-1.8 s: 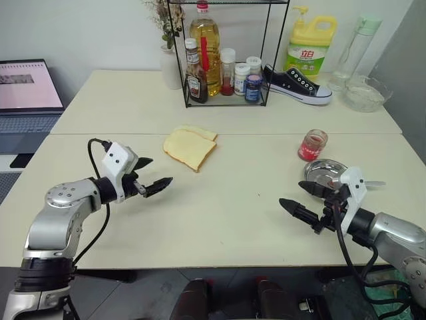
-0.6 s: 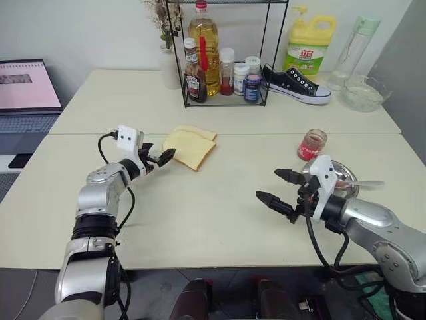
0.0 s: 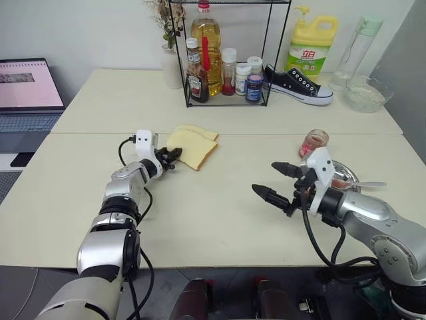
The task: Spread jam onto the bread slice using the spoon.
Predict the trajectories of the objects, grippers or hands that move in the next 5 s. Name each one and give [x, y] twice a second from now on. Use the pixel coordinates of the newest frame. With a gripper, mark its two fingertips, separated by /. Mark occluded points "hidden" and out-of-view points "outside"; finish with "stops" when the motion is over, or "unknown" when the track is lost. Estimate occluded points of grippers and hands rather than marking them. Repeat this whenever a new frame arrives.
white bread slice: [191, 148] [191, 141] [211, 176] [221, 196] [219, 193] stops
metal spoon: [354, 183] [354, 183] [354, 183] [354, 183] [354, 183] [353, 183] [352, 183] [352, 183] [352, 183] [351, 181] [347, 170]
left gripper: [182, 149]/[172, 151] [182, 140]/[178, 142] [202, 169]/[200, 169] [213, 186]/[210, 184] [208, 188]/[204, 175] [217, 191]/[212, 163] [246, 187]/[240, 153] [263, 190]/[257, 155] [267, 190]/[260, 155] [264, 186]/[257, 152] [262, 179]/[255, 145]
right gripper: [252, 185]/[271, 164] [256, 184]/[276, 163] [269, 191]/[288, 169] [274, 203]/[291, 178] [272, 207]/[289, 182] [293, 200]/[315, 182] [336, 187]/[363, 185] [355, 179]/[372, 189] [361, 168]/[366, 182] [361, 164]/[366, 176] [359, 154]/[363, 164]

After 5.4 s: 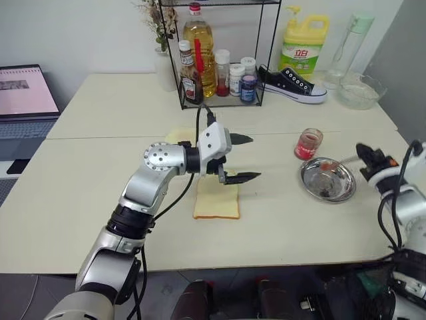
metal spoon: [343, 161] [342, 118] [327, 122] [323, 127] [319, 132] [318, 133] [324, 129] [332, 123] [335, 113] [272, 134] [227, 169]
left gripper: [261, 174]/[254, 140] [259, 161]/[250, 128] [259, 158]/[249, 126] [258, 156]/[248, 124] [257, 154]/[247, 122] [257, 152]/[246, 120] [259, 152]/[248, 119] [260, 152]/[250, 119] [250, 154]/[241, 122] [213, 197]/[202, 166] [195, 227]/[180, 196]
right gripper: [357, 145]/[361, 154] [355, 95]/[358, 104] [333, 99]/[337, 108] [325, 105]/[329, 113] [318, 112]/[322, 119] [319, 115]/[323, 122] [331, 109]/[335, 117] [344, 103]/[347, 112] [353, 93]/[355, 102] [278, 107]/[282, 116] [218, 147]/[220, 151]

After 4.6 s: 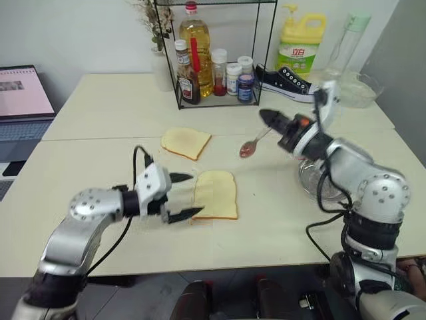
metal spoon: [256, 140] [220, 176] [216, 177] [212, 179] [215, 171] [219, 172] [216, 178] [214, 182] [221, 185] [228, 187] [231, 184]
left gripper: [204, 207]/[194, 177] [192, 231]/[177, 201] [193, 227]/[176, 198] [193, 223]/[175, 195] [193, 222]/[174, 194] [191, 223]/[173, 195] [190, 223]/[172, 196] [190, 220]/[172, 191] [192, 218]/[175, 189] [194, 216]/[178, 187] [195, 215]/[180, 187]
right gripper: [260, 111]/[264, 120] [208, 155]/[209, 159] [203, 160]/[203, 164] [198, 164]/[198, 169] [204, 152]/[205, 157] [217, 148]/[220, 154] [218, 154]/[222, 160] [214, 161]/[218, 167] [222, 163]/[226, 168] [229, 165]/[233, 170] [234, 163]/[238, 168]

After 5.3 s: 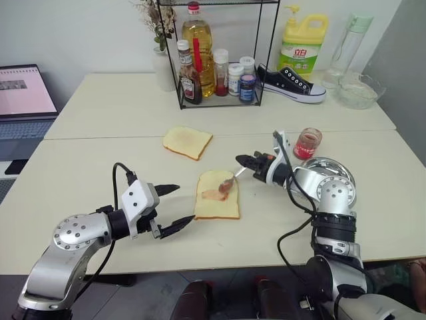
metal spoon: [233, 179] [235, 185] [233, 191] [231, 184] [228, 179] [229, 172] [250, 159] [302, 155] [321, 164] [341, 173] [343, 176]
left gripper: [196, 215]/[180, 187] [196, 217]/[180, 188] [195, 218]/[180, 190] [194, 219]/[178, 190] [194, 217]/[178, 189] [193, 212]/[177, 184] [196, 190]/[179, 162] [230, 171]/[220, 138] [246, 177]/[239, 144] [262, 183]/[258, 150] [233, 175]/[227, 145]
right gripper: [236, 157]/[240, 163] [236, 163]/[240, 168] [234, 170]/[238, 175] [232, 161]/[236, 167] [230, 158]/[234, 164] [231, 151]/[236, 157] [255, 135]/[259, 141] [313, 131]/[316, 138] [333, 143]/[336, 151] [353, 156]/[357, 164] [350, 153]/[365, 153]

